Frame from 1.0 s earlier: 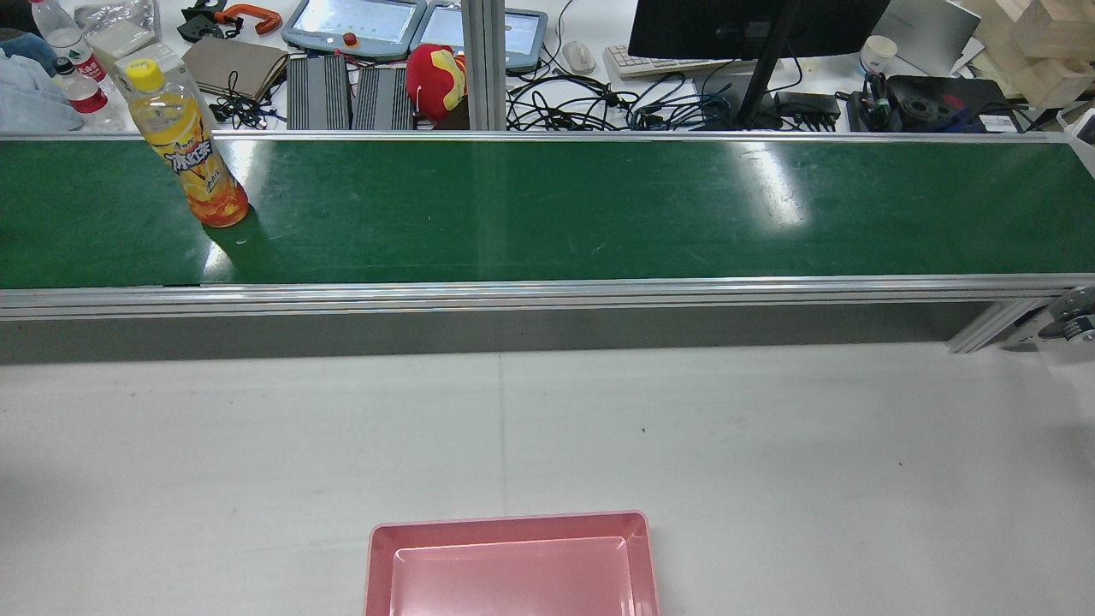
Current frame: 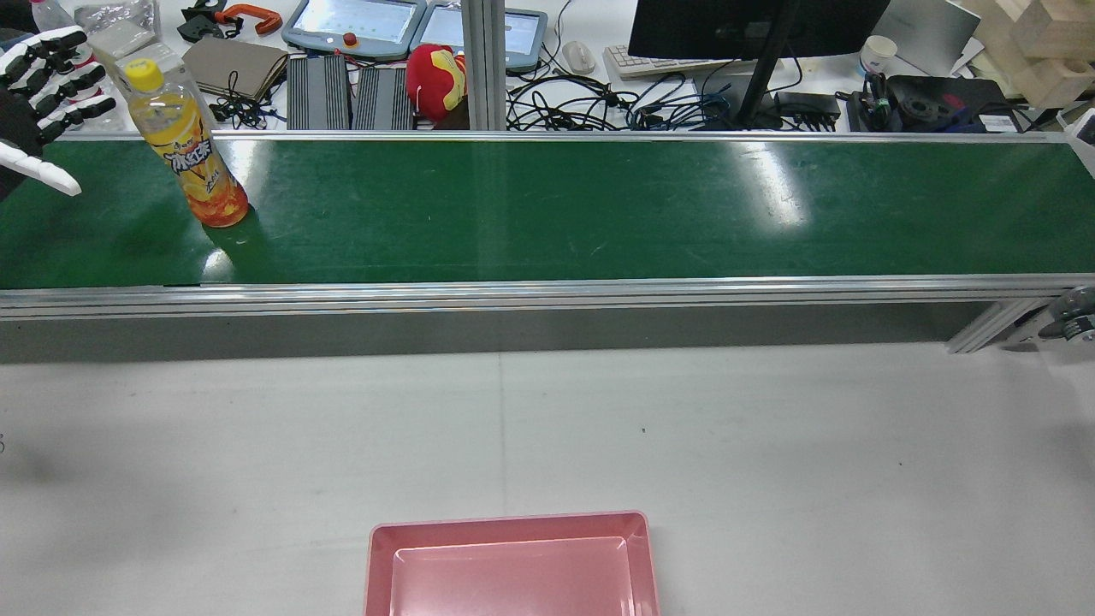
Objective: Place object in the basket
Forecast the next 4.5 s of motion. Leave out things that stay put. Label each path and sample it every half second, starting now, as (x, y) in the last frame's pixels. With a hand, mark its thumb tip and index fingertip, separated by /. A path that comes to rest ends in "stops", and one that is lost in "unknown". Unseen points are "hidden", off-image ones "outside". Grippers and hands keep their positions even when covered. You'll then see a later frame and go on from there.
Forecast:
orange drink bottle with yellow cap: (188, 149) (188, 149) (189, 149) (195, 149) (209, 159) (242, 185) (344, 337) (408, 456) (426, 512) (444, 568)
black and white robot hand: (79, 190)/(84, 33) (153, 205)/(135, 72) (175, 179)/(184, 64) (219, 142)/(227, 92) (234, 158)/(241, 124) (263, 196)/(288, 158) (363, 362)/(394, 314) (415, 487)/(464, 421) (415, 542)/(492, 457) (414, 597)/(520, 492)

